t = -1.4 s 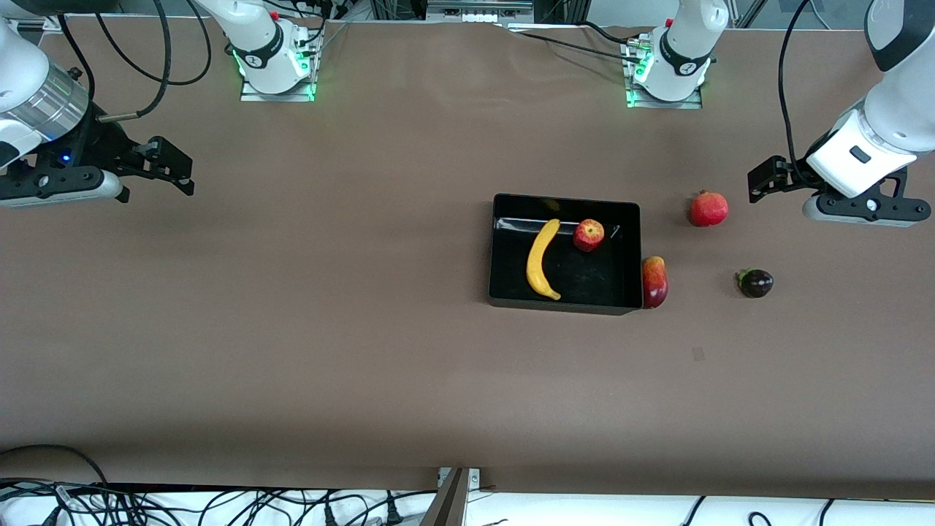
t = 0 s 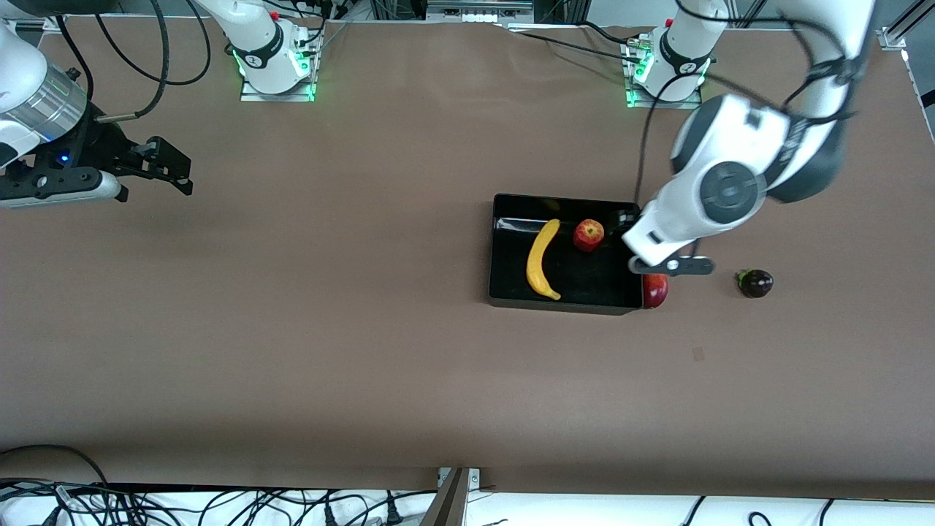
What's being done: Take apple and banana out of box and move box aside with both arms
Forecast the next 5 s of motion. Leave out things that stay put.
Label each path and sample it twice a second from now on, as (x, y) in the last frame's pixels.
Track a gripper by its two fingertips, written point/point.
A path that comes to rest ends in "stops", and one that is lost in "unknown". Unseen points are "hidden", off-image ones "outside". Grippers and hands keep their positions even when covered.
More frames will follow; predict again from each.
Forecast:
red apple: (589, 234) (589, 234) (589, 234) (589, 234) hidden hidden (666, 226) stops
robot's left gripper: (619, 225)/(665, 225) (573, 230)/(614, 227) (569, 233)/(607, 232) (572, 236)/(600, 236) (610, 235)/(642, 234) (682, 227)/(714, 232) (653, 224)/(680, 230) (654, 227)/(693, 235) (634, 226)/(678, 235) (530, 236)/(570, 239) (521, 250)/(559, 251)

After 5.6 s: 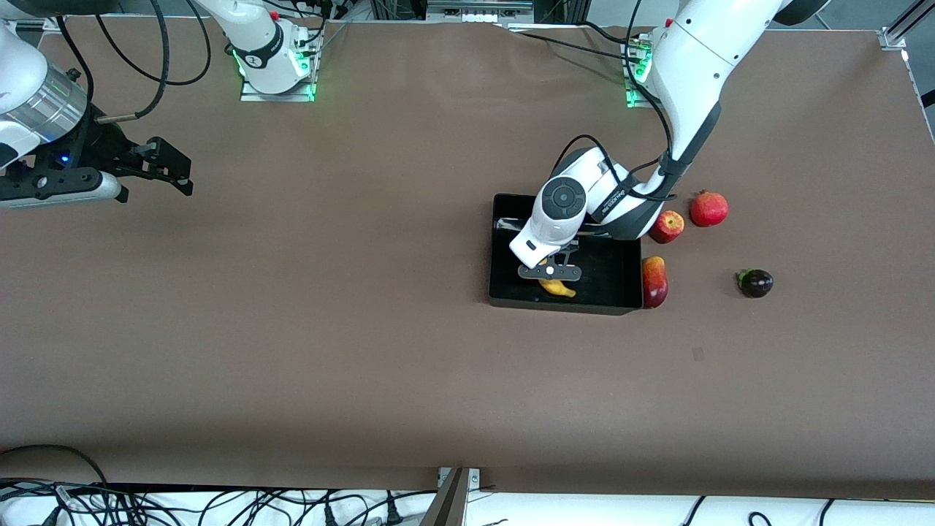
yellow banana: (551, 260) (563, 271) (611, 279) (700, 268) (704, 288) stops
black box: (564, 254) (564, 254) (565, 256) (565, 256) (565, 256) (565, 256) (565, 256) (563, 257) (509, 261) (414, 268) (318, 276)
robot's left gripper: (531, 253)/(551, 254) (540, 263)/(554, 263) (583, 262)/(599, 261) (686, 264)/(701, 270) (696, 276)/(709, 282) (692, 272)/(719, 287) (703, 255)/(747, 273) (732, 225)/(783, 241) (782, 224)/(839, 227) (778, 215)/(834, 215) (776, 213)/(832, 213)
robot's right gripper: (126, 200)/(186, 193) (126, 200)/(186, 193) (126, 200)/(186, 193) (176, 212)/(233, 201) (251, 225)/(301, 212) (415, 214)/(459, 211) (469, 227)/(508, 228) (477, 235)/(498, 235) (479, 247)/(481, 247) (383, 278)/(384, 278) (239, 275)/(241, 274)

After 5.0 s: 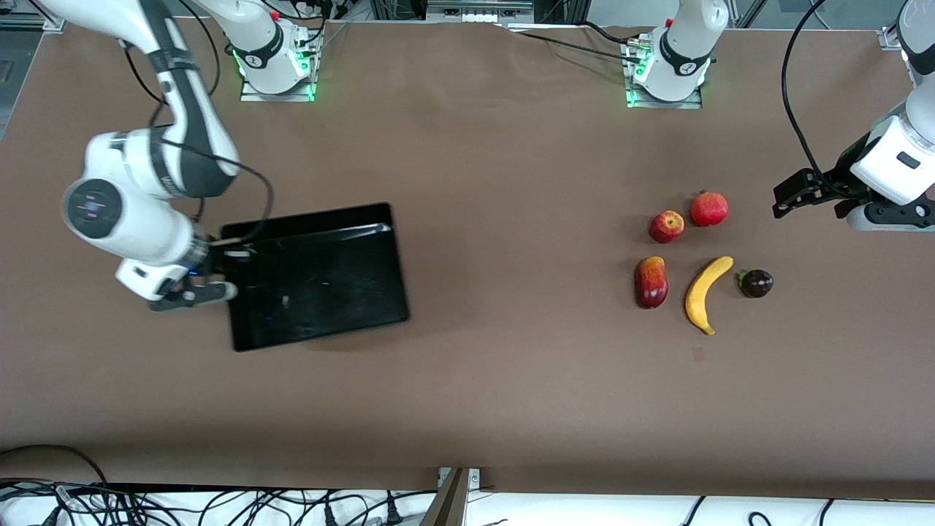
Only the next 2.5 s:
black box: (314, 276) (298, 272) (282, 269) stops
robot's right gripper: (235, 274)/(236, 274) (211, 267)/(212, 267) (212, 266)/(213, 266) (211, 266)/(213, 266) (208, 268)/(215, 267) (143, 267)/(185, 260)

